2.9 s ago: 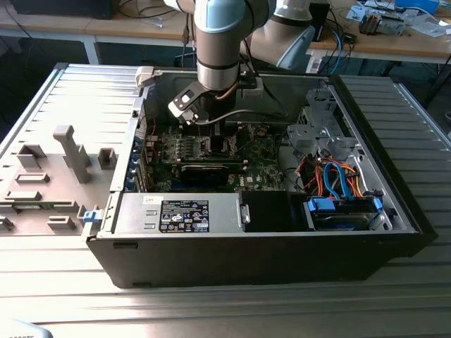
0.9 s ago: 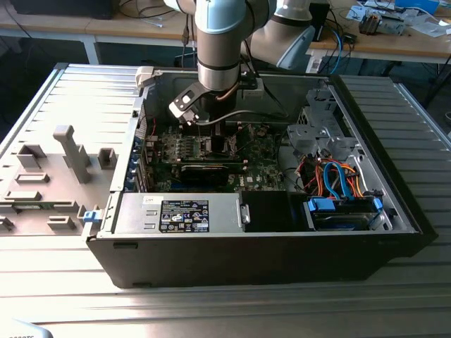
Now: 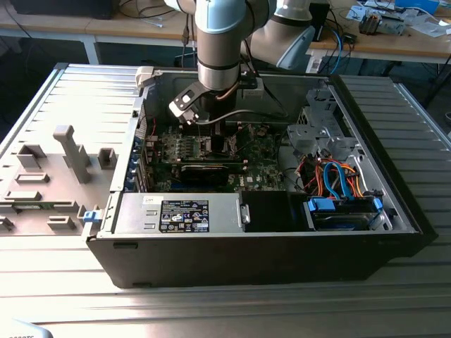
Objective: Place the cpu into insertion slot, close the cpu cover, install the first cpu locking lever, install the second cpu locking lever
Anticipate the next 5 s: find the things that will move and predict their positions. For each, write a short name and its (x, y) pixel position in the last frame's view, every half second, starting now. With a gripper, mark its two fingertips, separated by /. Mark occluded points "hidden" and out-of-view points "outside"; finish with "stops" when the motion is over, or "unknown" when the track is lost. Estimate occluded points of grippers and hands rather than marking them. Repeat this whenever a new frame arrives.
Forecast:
gripper: (217, 159)/(216, 143) (217, 157)/(216, 141) (217, 157)/(216, 141) (217, 158)/(216, 142) (217, 158)/(217, 142) (217, 159)/(217, 144) (218, 155)/(217, 140) (218, 155)/(217, 139) (218, 153)/(218, 143) (218, 151)/(217, 150) (218, 152)/(218, 152)

